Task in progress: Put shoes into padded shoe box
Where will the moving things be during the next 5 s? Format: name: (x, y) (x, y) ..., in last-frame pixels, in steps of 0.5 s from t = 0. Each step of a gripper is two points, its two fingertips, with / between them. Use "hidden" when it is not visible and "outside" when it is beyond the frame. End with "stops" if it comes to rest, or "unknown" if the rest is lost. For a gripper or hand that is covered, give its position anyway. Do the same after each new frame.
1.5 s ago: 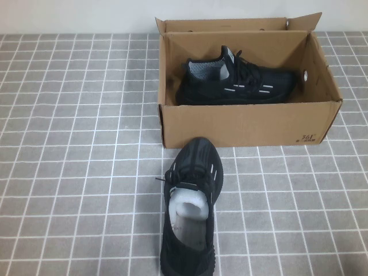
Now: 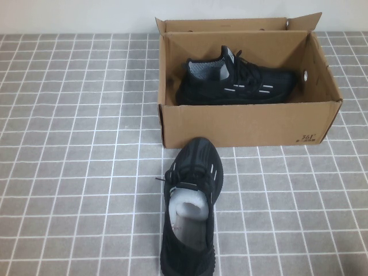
black sneaker: (191, 208) (191, 208) (191, 208) (191, 208) (191, 208) (191, 208) (191, 208) (215, 209) (262, 121) (259, 46) (252, 49)
robot's left gripper: outside outside outside outside (109, 125)/(109, 125) (189, 155)/(197, 184) (208, 164)/(216, 191) (229, 180)/(230, 181) (284, 61)/(285, 61) outside (278, 16)/(278, 16)

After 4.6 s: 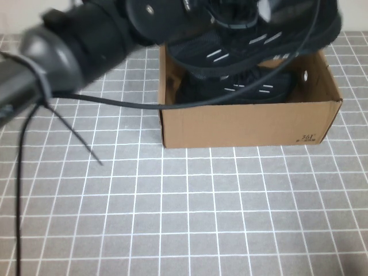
black sneaker: (255, 33) (251, 53) (246, 74) (244, 90) (244, 94) stops
robot's left gripper: outside (278, 19)/(278, 19) (278, 40)/(278, 40) (281, 51)/(281, 51) (278, 47)/(290, 44) outside (131, 34)/(132, 34) outside outside outside outside

